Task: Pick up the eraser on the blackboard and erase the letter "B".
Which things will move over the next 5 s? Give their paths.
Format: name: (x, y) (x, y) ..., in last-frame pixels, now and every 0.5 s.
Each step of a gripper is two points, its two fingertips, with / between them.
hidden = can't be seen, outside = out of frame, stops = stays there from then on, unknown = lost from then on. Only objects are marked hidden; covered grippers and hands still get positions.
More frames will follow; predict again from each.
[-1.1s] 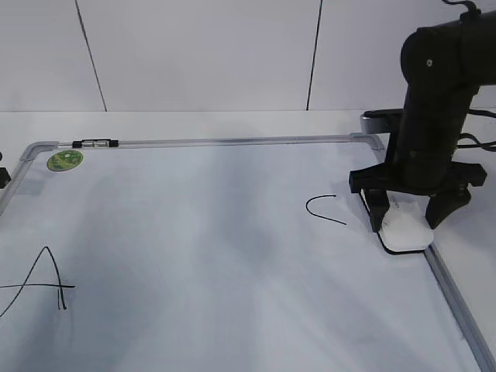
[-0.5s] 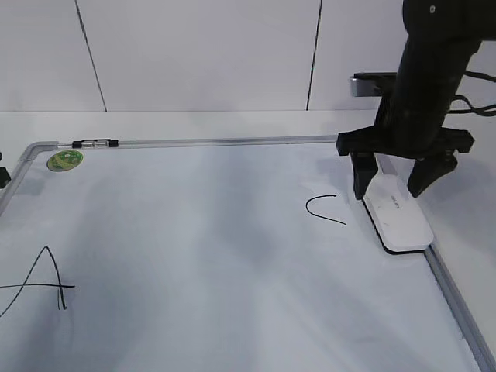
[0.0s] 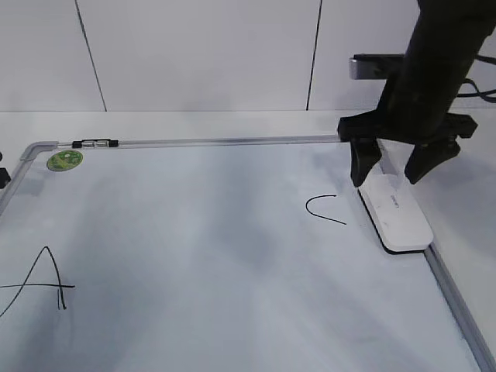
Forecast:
robot's left gripper: (18, 214)/(22, 214) (4, 217)/(20, 217) outside outside outside outside stops
robot's right gripper: (358, 181)/(405, 179) (379, 126)/(432, 125) (426, 71)/(479, 73) outside outside outside outside stops

